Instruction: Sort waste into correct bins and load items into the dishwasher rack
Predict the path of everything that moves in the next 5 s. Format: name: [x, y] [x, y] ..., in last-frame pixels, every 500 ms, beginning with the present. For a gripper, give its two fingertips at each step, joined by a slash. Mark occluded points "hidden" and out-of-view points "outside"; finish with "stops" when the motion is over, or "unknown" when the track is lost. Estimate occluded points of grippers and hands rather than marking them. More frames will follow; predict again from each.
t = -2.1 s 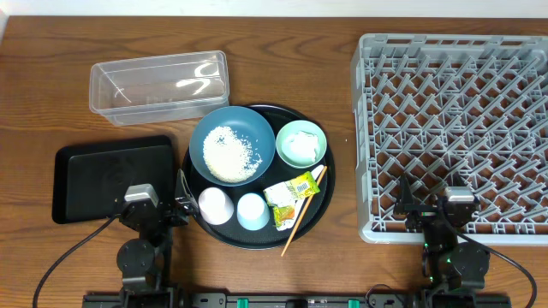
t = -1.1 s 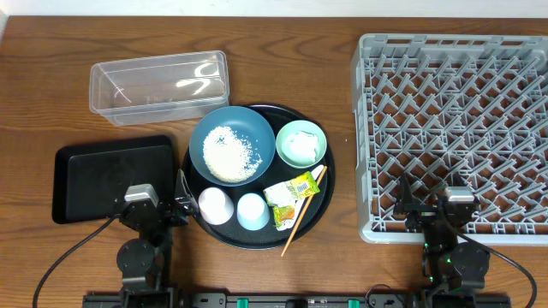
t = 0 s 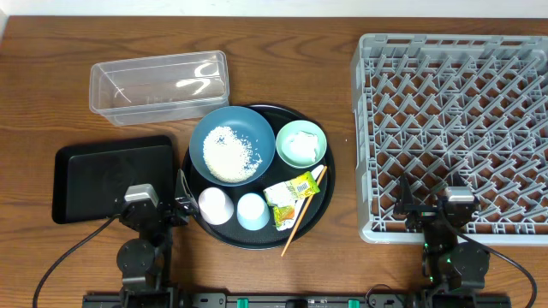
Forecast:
crumpled white tissue: [302, 145] [302, 145] [302, 145] [302, 145] hidden hidden hidden hidden hidden [264, 70] hidden
left gripper: [116, 175]/[181, 170] [118, 178]/[182, 174] [103, 154]/[171, 158] [101, 145]/[173, 144] [155, 142]/[215, 145] [217, 141]/[262, 149] [279, 139]/[309, 153] [291, 146]/[316, 161] [299, 152]/[308, 158] [261, 86]/[268, 89] [163, 77]/[176, 77]
right gripper: [403, 177]/[458, 175] [403, 179]/[458, 175] [405, 174]/[466, 172] [401, 165]/[467, 164] [396, 165]/[462, 164] [391, 167]/[456, 165] [386, 169]/[450, 166] stops

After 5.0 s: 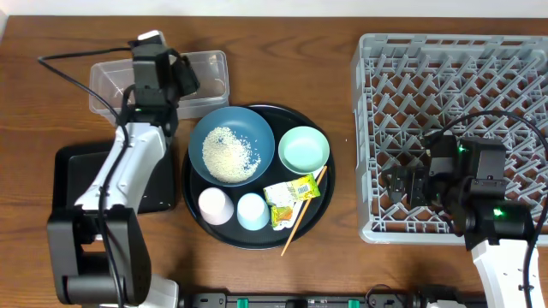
yellow-green snack wrapper: [290, 196] [290, 196] [290, 196] [290, 196] [291, 192] [288, 166] [285, 140] [213, 72] [184, 64] [199, 91] [199, 91]
wooden chopstick: [304, 211] [304, 211] [304, 211] [308, 212] [323, 215] [313, 213] [304, 211] stops
left gripper: [164, 77]/[173, 77] [174, 99]/[231, 102] [261, 170]/[299, 190] [273, 195]/[299, 215] [283, 192]/[294, 200] [278, 168]/[288, 175] [273, 144]/[281, 150] [203, 85]/[211, 87] [151, 87]/[183, 87] [122, 124]/[194, 122] [127, 166]/[195, 168]
right gripper: [385, 171]/[450, 167] [385, 172]/[450, 168] [385, 172]/[450, 168] [385, 173]/[450, 168] [385, 173]/[450, 168] [385, 173]/[450, 168] [385, 173]/[450, 168] [385, 173]/[450, 168] [376, 171]/[438, 163] [360, 169]/[420, 156] [311, 161]/[339, 132]

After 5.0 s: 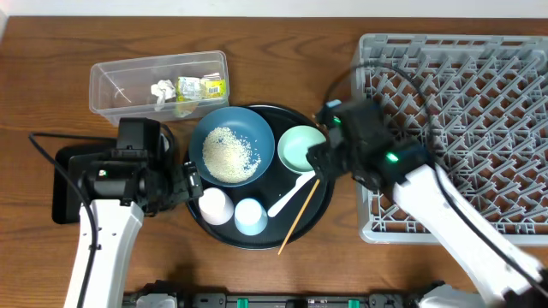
mint green bowl: [303, 150] [303, 150] [301, 150] hidden hidden hidden hidden [528, 97] [520, 102] stops
left gripper: [127, 166]/[195, 168] [104, 164]/[163, 161] [104, 164]/[163, 161] [104, 164]/[163, 161] [104, 164]/[163, 161] [104, 164]/[163, 161] [104, 162]/[161, 159] [103, 162]/[160, 157] [103, 162]/[159, 157] [103, 162]/[159, 157] [99, 163]/[154, 157]
right gripper: [311, 161]/[339, 132] [312, 159]/[332, 144] [314, 155]/[324, 149] [402, 127]/[411, 121] [512, 92]/[521, 87] [518, 90]/[526, 86] [508, 91]/[525, 88] [463, 95]/[518, 90] [447, 92]/[512, 87] [377, 125]/[430, 107] [286, 179]/[316, 151]

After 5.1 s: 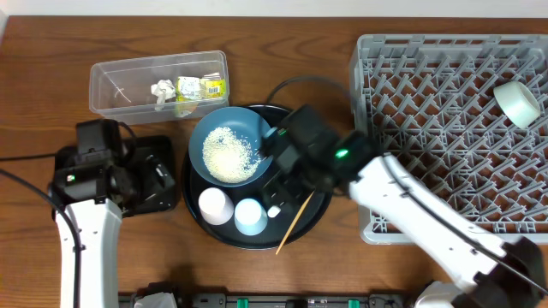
light blue cup: [251, 216] [250, 216] [252, 215] [338, 165] [462, 127] [532, 152] [532, 163] [528, 166] stops
left gripper: [98, 163]/[153, 157] [86, 170]/[135, 159] [75, 175]/[119, 162] stops
right gripper: [267, 190]/[293, 161] [253, 203]/[277, 188] [242, 213]/[266, 211] [328, 161]/[352, 154] [456, 121]/[477, 117] [525, 138]/[546, 146] [521, 143]/[546, 152] [457, 114]/[499, 102] [338, 130]/[381, 118] [209, 187]/[238, 200] [200, 204]/[228, 213]

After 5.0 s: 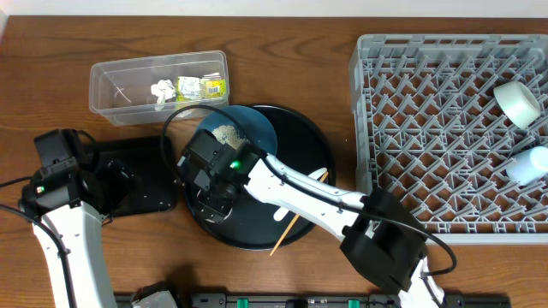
pale pink cup: [214, 204] [229, 197] [374, 145] [496, 129] [521, 140] [504, 141] hidden hidden hidden [497, 144] [497, 144]
large blue bowl: [234, 145] [239, 141] [254, 136] [263, 133] stops
white rice: [230, 154] [235, 150] [254, 144] [265, 140] stops
wooden chopstick: [299, 214] [297, 214] [291, 215] stops
left gripper: [75, 175]/[119, 162] [75, 175]/[119, 162] [75, 175]/[119, 162] [75, 175]/[119, 162] [75, 175]/[119, 162] [75, 175]/[119, 162] [75, 175]/[120, 161] [75, 174]/[121, 160] [173, 123]/[235, 135] [277, 128]/[315, 150] [290, 140]/[310, 159]
right gripper: [200, 204]/[228, 213] [214, 190]/[242, 198] [363, 132]/[387, 147] [493, 111]/[510, 128] [524, 122]/[540, 140] [510, 118]/[537, 141] [453, 111]/[492, 121] [364, 103]/[415, 86] [373, 103]/[432, 92] [413, 106]/[468, 102] [425, 105]/[477, 104]

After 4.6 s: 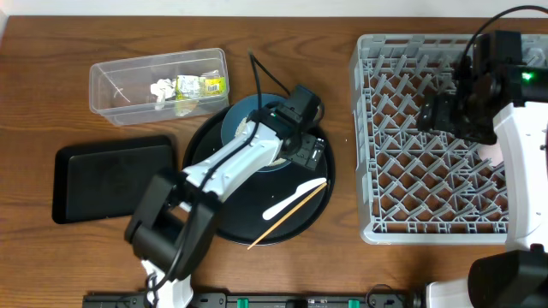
large blue bowl: [263, 133] [263, 133] [260, 133] [247, 138] [221, 140] [180, 145] [147, 160] [143, 154] [135, 143] [132, 140] [131, 138]
white rice: [265, 140] [265, 140] [261, 140] [248, 147] [224, 151] [180, 159] [142, 175] [137, 185] stops
wooden chopstick: [287, 216] [287, 216] [289, 215] [295, 210] stops
left gripper: [284, 133]/[318, 157] [291, 142]/[308, 160] [293, 147]/[303, 159] [282, 153]/[292, 164] [258, 151]/[267, 159] [208, 137]/[217, 141] [158, 132]/[166, 135] [136, 138]/[144, 133] [120, 134]/[129, 128] stops
right gripper: [421, 106]/[475, 104] [426, 105]/[478, 104] [426, 105]/[478, 104] [427, 106]/[479, 105] [429, 108]/[481, 106] [433, 109]/[484, 108] [436, 110]/[486, 109] stops

